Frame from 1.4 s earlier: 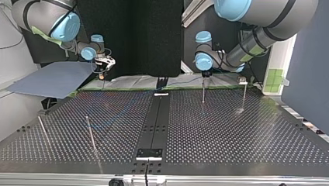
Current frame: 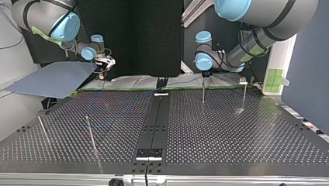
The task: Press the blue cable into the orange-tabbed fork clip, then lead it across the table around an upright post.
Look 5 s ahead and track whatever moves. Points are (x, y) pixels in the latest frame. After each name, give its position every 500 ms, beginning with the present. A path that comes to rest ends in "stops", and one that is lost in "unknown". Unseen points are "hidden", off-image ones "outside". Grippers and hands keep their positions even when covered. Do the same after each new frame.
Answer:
robot's right gripper: (103, 76) (103, 76) (103, 76) (103, 76) (103, 76) (103, 76) (103, 76) (103, 76) (105, 75) (111, 70) (111, 70)

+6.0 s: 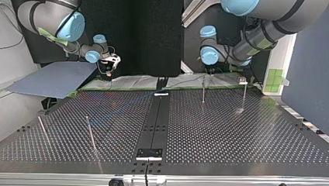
robot's left gripper: (212, 76) (211, 80) (211, 75) (209, 72) (209, 72) (210, 75) (210, 77) (213, 79) (213, 82) (213, 83) (214, 87)

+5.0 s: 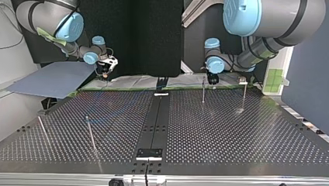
robot's left gripper: (214, 87) (217, 83) (217, 76) (218, 79) (215, 74) (208, 72) (205, 74) (203, 73) (204, 71) (199, 60) (197, 51)

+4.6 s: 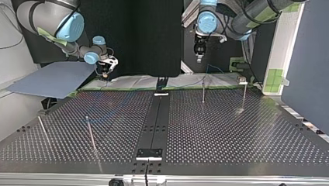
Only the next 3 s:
robot's left gripper: (199, 58) (197, 48) (191, 44) (182, 47) stops

